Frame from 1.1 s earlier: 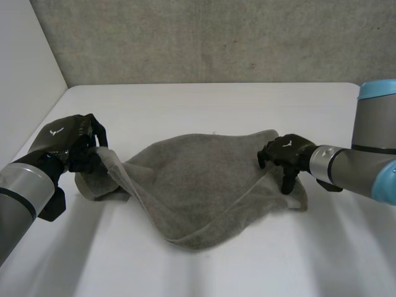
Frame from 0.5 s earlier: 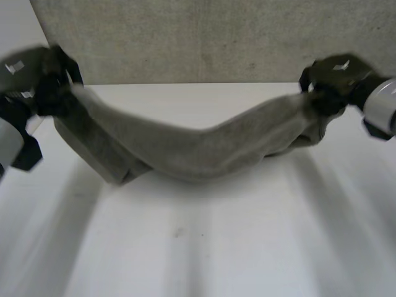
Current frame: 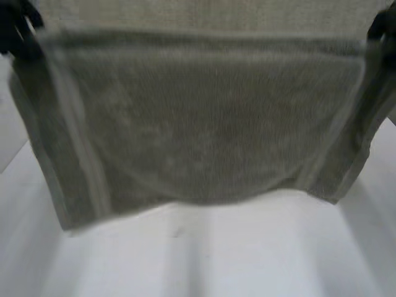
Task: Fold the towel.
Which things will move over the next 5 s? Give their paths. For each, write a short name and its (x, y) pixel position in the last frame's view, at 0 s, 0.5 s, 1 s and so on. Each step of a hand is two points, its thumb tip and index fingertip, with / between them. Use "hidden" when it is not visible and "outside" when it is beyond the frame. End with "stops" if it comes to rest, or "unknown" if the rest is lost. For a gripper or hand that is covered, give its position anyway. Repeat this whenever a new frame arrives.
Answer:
gray towel: (201, 121) (207, 69) (206, 110) (211, 154) (217, 172) (215, 170) (215, 170) (215, 170) (223, 171) (254, 174) (246, 178)
left robot hand: (36, 54)/(42, 30) outside (104, 116)/(111, 101) (91, 182)/(99, 167) (83, 182)/(91, 165) (99, 154)/(107, 130) (103, 156)/(110, 111) (105, 160)/(111, 100) (107, 166)/(111, 102) (107, 152)/(111, 84) (117, 123)/(120, 52)
right robot hand: (385, 61)/(370, 41) outside (314, 118)/(303, 101) (340, 168)/(324, 152) (364, 168)/(346, 150) (348, 154)/(333, 129) (349, 156)/(331, 114) (346, 174)/(329, 130) (358, 188)/(346, 165) (386, 144)/(376, 126) (260, 164)/(247, 147)

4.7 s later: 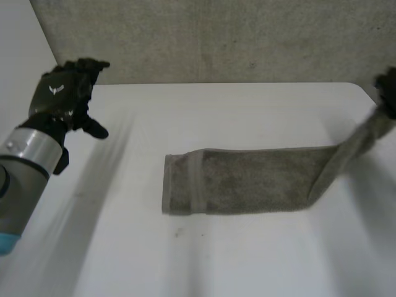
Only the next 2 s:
gray towel: (272, 175) (229, 179) (229, 179) (217, 181) (204, 182)
left robot hand: (105, 135)/(109, 64) (124, 114)/(128, 43) (136, 126)/(142, 58) (137, 125)/(144, 56) (138, 124)/(145, 55)
right robot hand: (390, 113)/(379, 93) (174, 199)/(158, 184) (263, 179)/(239, 123) (224, 188)/(204, 152) (184, 197)/(168, 181)

